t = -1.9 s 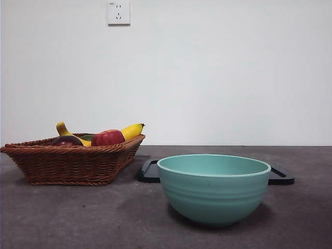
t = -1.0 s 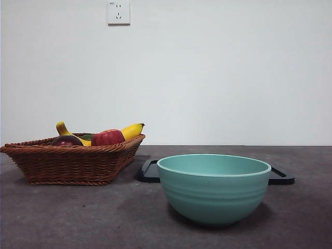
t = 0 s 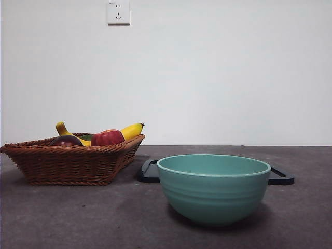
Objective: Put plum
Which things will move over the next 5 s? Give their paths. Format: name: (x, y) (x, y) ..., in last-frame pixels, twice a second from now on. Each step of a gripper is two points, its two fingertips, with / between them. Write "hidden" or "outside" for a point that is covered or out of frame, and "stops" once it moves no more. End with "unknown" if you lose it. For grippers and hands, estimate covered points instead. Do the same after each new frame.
dark purple plum: (67, 150) (67, 150) (67, 150) (67, 150) (67, 150) (67, 150) (67, 150) (68, 146) (102, 78) (185, 102) (205, 167)
left gripper: outside outside outside outside (27, 74)/(65, 58) (46, 130)/(83, 122) (52, 148)/(83, 143) (57, 149)/(83, 146) (90, 82)/(119, 78) (172, 106)/(206, 101) (197, 167)/(225, 170)

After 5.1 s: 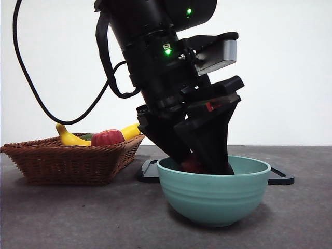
dark purple plum: (206, 176) (209, 181) (210, 182) (210, 182) (210, 182) (210, 182) (210, 182) (204, 163) (205, 128) (205, 147) (204, 152)
teal ribbed bowl: (214, 189) (214, 189) (214, 189) (214, 189) (214, 189) (214, 189) (214, 189) (208, 169) (206, 133) (206, 151) (205, 157)
left gripper: (199, 175)/(226, 179) (198, 173)/(229, 178) (173, 68)/(207, 55) (76, 38)/(98, 8) (44, 47)/(63, 1) (37, 54)/(56, 1) stops
right gripper: outside outside outside outside outside (248, 122)/(284, 142) (239, 164)/(262, 173) (233, 157)/(243, 161) (231, 126)/(236, 129) (229, 130)/(237, 133) (232, 99)/(246, 102)

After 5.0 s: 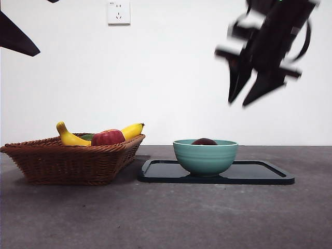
dark purple plum: (204, 152) (204, 152) (204, 152) (204, 152) (204, 152) (204, 152) (204, 152) (204, 152) (204, 152) (203, 115) (141, 23)
left gripper: (37, 54)/(56, 1) (37, 54)/(56, 1) (38, 54)/(57, 1) (56, 50)/(78, 1) (126, 49)/(154, 18) (180, 90)/(208, 78) (193, 134)/(221, 132) (194, 154)/(218, 152) (197, 154)/(217, 152) (194, 115)/(216, 113) (132, 23)/(154, 19)
right gripper: (230, 103)/(244, 106) (274, 5)/(290, 14) (308, 20)/(322, 37) (308, 20)/(322, 37) (308, 20)/(322, 37) (309, 21)/(322, 37) stops

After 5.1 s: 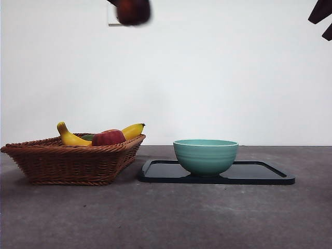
dark purple plum: (133, 10) (69, 21) (68, 111) (70, 150) stops
left gripper: (123, 10)/(145, 6) (58, 18)/(86, 15) (60, 110)/(87, 111) (61, 150)/(89, 151) (63, 127)/(93, 122) (60, 81)/(87, 63) (43, 53)/(66, 17) (37, 43)/(59, 0) stops
right gripper: (310, 22)/(324, 38) (306, 19)/(320, 35) (306, 19)/(320, 35) (306, 19)/(320, 35) (306, 19)/(320, 35) (306, 19)/(320, 35) (306, 19)/(320, 35) (281, 43)/(301, 57) (237, 96)/(258, 103) (223, 138)/(243, 143) (226, 145)/(233, 147)

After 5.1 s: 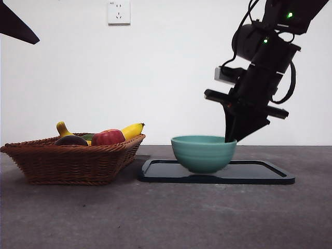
teal ribbed bowl: (203, 154) (223, 82) (239, 92) (228, 178) (220, 188) stops
left gripper: (37, 43)/(59, 0) (37, 43)/(59, 0) (37, 43)/(59, 0) (37, 43)/(59, 0) (37, 43)/(59, 0) (37, 43)/(59, 0) (37, 43)/(59, 0) (38, 42)/(59, 0) (43, 31)/(55, 11) (47, 24)/(51, 19) outside
right gripper: (227, 144)/(231, 146) (250, 70)/(256, 72) (271, 73)/(279, 77) (256, 158)/(263, 161) (242, 146)/(257, 150) (239, 80)/(265, 91) (287, 0)/(301, 24) (299, 0)/(313, 25) (299, 3)/(308, 17) (299, 6)/(303, 11) (299, 6)/(303, 11)

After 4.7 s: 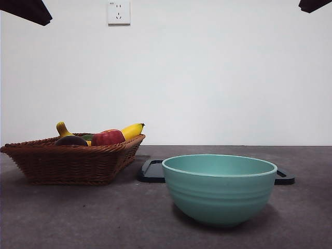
right gripper: (299, 6)/(303, 11) (299, 6)/(303, 11) (299, 6)/(303, 11) (299, 6)/(303, 11) (299, 6)/(303, 11) (299, 6)/(303, 11) (299, 6)/(303, 11) (299, 6)/(303, 11) (299, 6)/(303, 11) (310, 6)/(315, 11) outside

